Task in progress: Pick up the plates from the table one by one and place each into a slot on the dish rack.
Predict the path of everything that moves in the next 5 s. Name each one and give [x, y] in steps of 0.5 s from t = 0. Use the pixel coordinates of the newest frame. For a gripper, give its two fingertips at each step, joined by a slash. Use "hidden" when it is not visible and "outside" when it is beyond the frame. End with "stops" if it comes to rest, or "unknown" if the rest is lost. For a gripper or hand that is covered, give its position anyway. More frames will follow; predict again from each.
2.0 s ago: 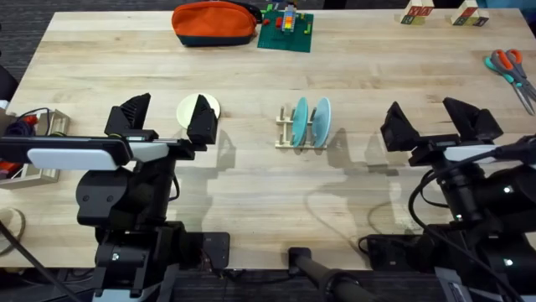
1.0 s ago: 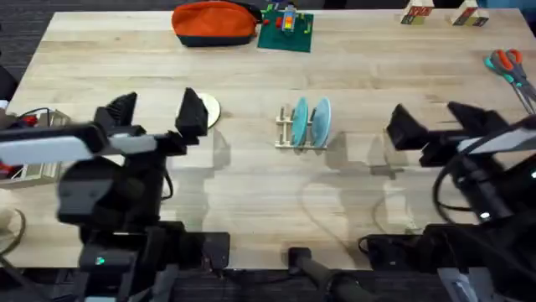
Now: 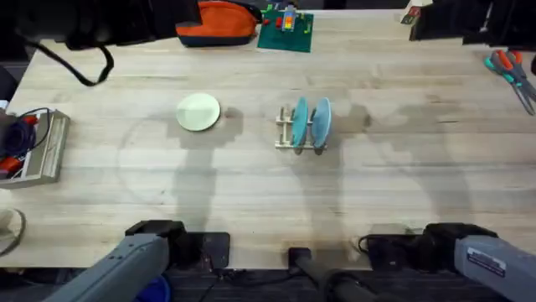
robot's left gripper: [129, 27]/[184, 17] [131, 29]/[185, 18] [128, 38]/[180, 27] [144, 64]/[177, 47] [163, 78]/[166, 75] [169, 82]/[169, 82] [167, 78]/[167, 78] [176, 88]/[176, 88] [183, 96]/[183, 96] stops
robot's right gripper: [417, 35]/[466, 39] [413, 50]/[460, 55] [414, 41]/[461, 46] stops

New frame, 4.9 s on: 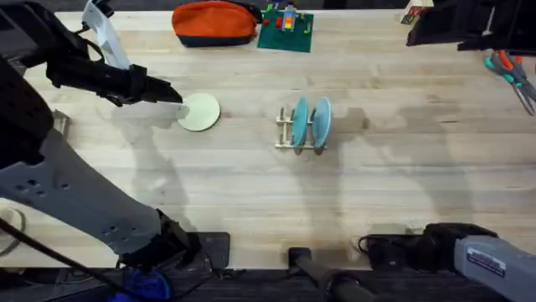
robot's left gripper: [179, 97]/[179, 97] [180, 98]/[180, 98] [189, 104]/[189, 104] stops
robot's right gripper: [414, 40]/[461, 45] [414, 40]/[461, 45] [414, 40]/[461, 45] [414, 40]/[461, 45] [415, 35]/[460, 49] [403, 31]/[444, 46] [322, 33]/[360, 39] [287, 45]/[325, 58] [243, 47]/[281, 52] [225, 66]/[259, 70] [208, 84]/[242, 86]

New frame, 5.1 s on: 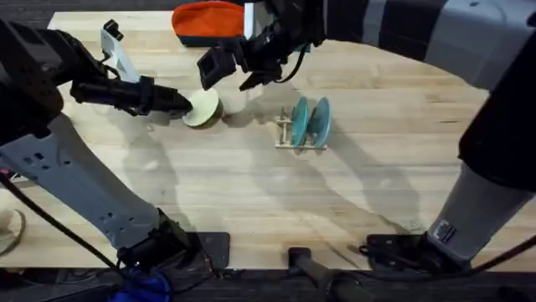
pale green plate: [200, 107] [200, 107] [199, 106] [198, 106] [196, 105] [195, 105] [195, 105] [195, 105] [195, 104] [197, 102] [207, 92]
robot's left gripper: [189, 104]/[189, 104] [189, 104]/[189, 104] [189, 104]/[189, 104] [189, 104]/[189, 104] [184, 102]/[184, 102] [183, 102]/[183, 102] [183, 102]/[183, 102] [183, 102]/[183, 102] [183, 102]/[183, 102] [182, 102]/[182, 102] [171, 90]/[171, 90]
robot's right gripper: [208, 85]/[241, 86] [205, 86]/[236, 88] [197, 94]/[228, 96] [193, 103]/[223, 104] [181, 102]/[213, 104] [184, 100]/[214, 102] [184, 96]/[213, 100] [188, 100]/[212, 104] [197, 102]/[206, 104] [202, 101]/[202, 101] [213, 92]/[213, 92]

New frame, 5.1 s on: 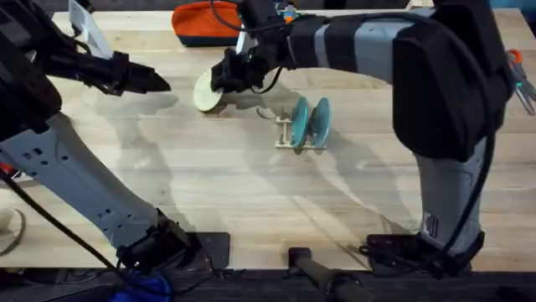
pale green plate: [209, 90] [219, 76] [236, 55] [268, 36] [306, 20] [344, 3] [367, 0] [410, 2] [409, 3] [391, 22] [373, 41]
robot's left gripper: [168, 85]/[168, 85] [178, 78]/[178, 78] [150, 43]/[151, 43] [131, 38]/[164, 45] stops
robot's right gripper: [217, 88]/[217, 88] [229, 80]/[229, 80] [245, 52]/[245, 52] [277, 11]/[277, 11] outside outside outside outside outside outside [381, 41]/[381, 41]

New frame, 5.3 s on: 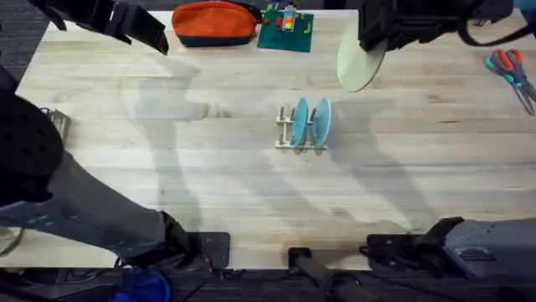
pale green plate: [363, 52] [352, 64] [341, 76] [332, 89] [326, 104] [319, 117] [315, 121] stops
robot's right gripper: [375, 43]/[375, 43] [357, 59]/[357, 59] [355, 64]/[355, 64] [342, 84]/[342, 84] [331, 96]/[331, 96] [327, 107]/[327, 107] [320, 112]/[320, 112] [319, 122]/[319, 122] [319, 118]/[319, 118] [313, 117]/[326, 116] [312, 116]/[326, 115]

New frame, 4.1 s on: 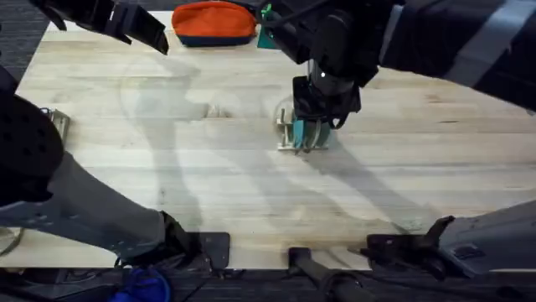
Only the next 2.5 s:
robot's right gripper: [319, 117]/[319, 117] [313, 117]/[326, 116] [313, 114]/[328, 113] [321, 84]/[356, 83] [351, 42]/[422, 27] [471, 52]/outside

